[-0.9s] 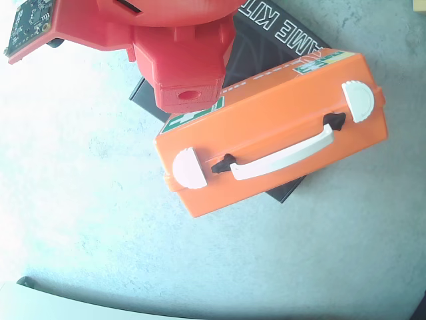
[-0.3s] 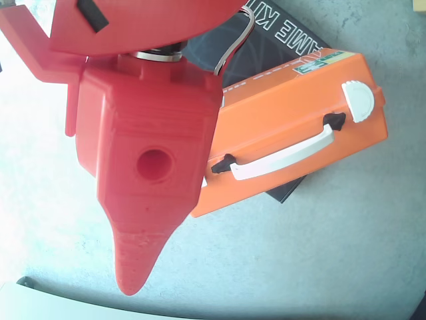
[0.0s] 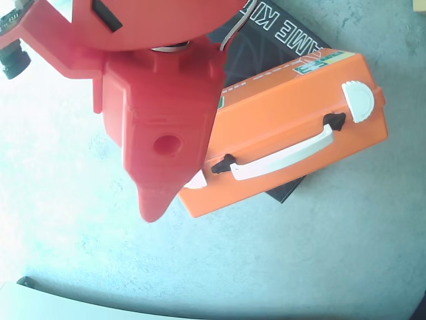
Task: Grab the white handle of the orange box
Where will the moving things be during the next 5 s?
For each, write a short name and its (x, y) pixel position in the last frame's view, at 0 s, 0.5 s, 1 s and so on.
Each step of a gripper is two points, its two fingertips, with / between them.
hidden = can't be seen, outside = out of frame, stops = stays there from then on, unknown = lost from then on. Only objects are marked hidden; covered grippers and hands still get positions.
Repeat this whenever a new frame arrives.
red robot gripper: (150, 221)/(157, 195) (176, 139)/(180, 123) (240, 131)/(232, 119) (247, 153)/(236, 135) (227, 227)/(214, 197) (217, 217)/(196, 177) (207, 212)/(173, 179) (218, 170)/(178, 137) (278, 139)/(228, 117) (307, 149)/(268, 119) (315, 163)/(288, 125)

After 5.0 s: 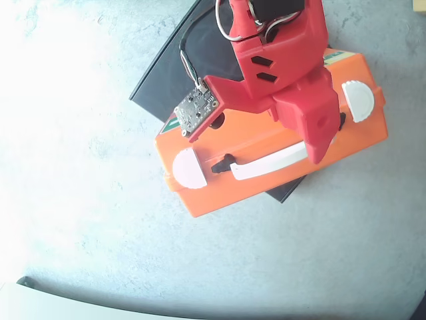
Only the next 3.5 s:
orange first aid box with white handle: (270, 128) (270, 128) (270, 128) (270, 130) (285, 155) (294, 226) (295, 250) (286, 228)
red robot gripper: (315, 163)/(288, 125) (311, 174)/(288, 135) (307, 184)/(288, 145) (305, 189)/(290, 153) (315, 227)/(301, 190) outside outside outside

